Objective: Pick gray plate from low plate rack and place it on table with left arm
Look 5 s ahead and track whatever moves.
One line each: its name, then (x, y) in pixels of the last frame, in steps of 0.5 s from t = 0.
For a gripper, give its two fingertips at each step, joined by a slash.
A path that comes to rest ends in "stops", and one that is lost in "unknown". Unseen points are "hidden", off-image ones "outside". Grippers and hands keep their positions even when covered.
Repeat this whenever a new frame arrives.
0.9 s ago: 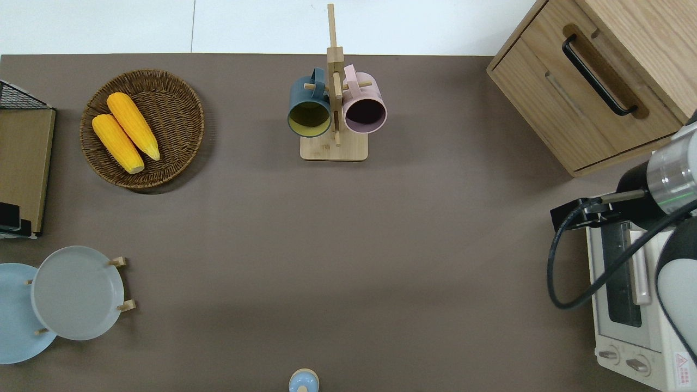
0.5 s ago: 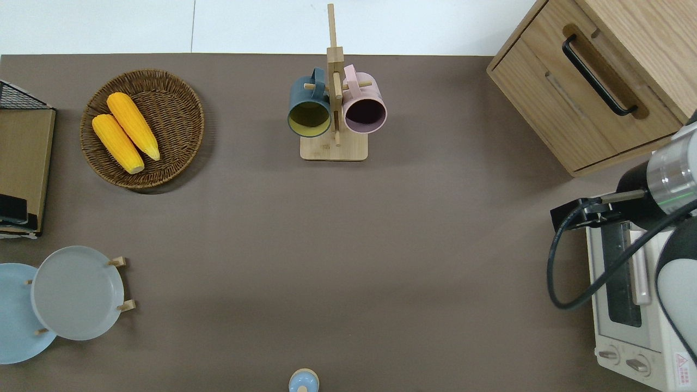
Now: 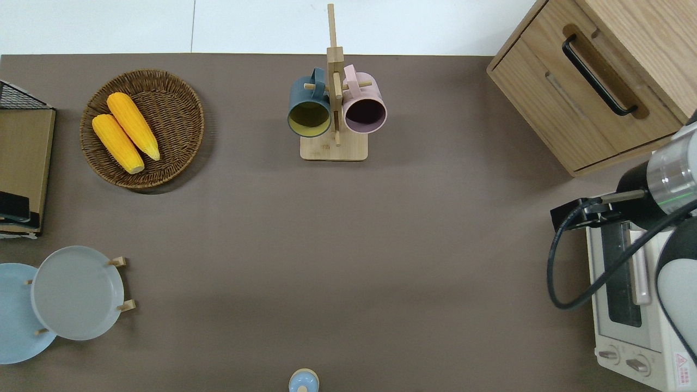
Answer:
gray plate: (77, 293) (77, 293) (77, 293) (77, 293) (77, 293) (77, 293) (78, 293) (77, 292) (72, 289) (57, 288) (94, 283)
robot's left gripper: (35, 222)/outside (32, 223)/outside (28, 224)/outside (53, 238)/outside (53, 270)/outside (63, 290)/(2, 294) (69, 295)/(15, 297) (48, 297)/(39, 298) (47, 295)/(38, 296) (22, 294)/(13, 295) (55, 291)/(46, 292)

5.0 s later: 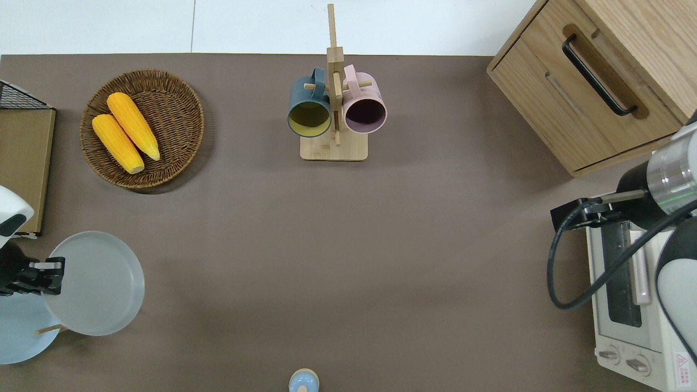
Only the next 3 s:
gray plate: (94, 283) (160, 267) (199, 274) (220, 280) stops
robot's left gripper: (55, 291)/(46, 292) (128, 275)/(121, 277) (175, 282)/(169, 284) (192, 292)/(176, 296) (196, 288)/(162, 296) (167, 262)/(121, 271) (109, 233)/(54, 245)

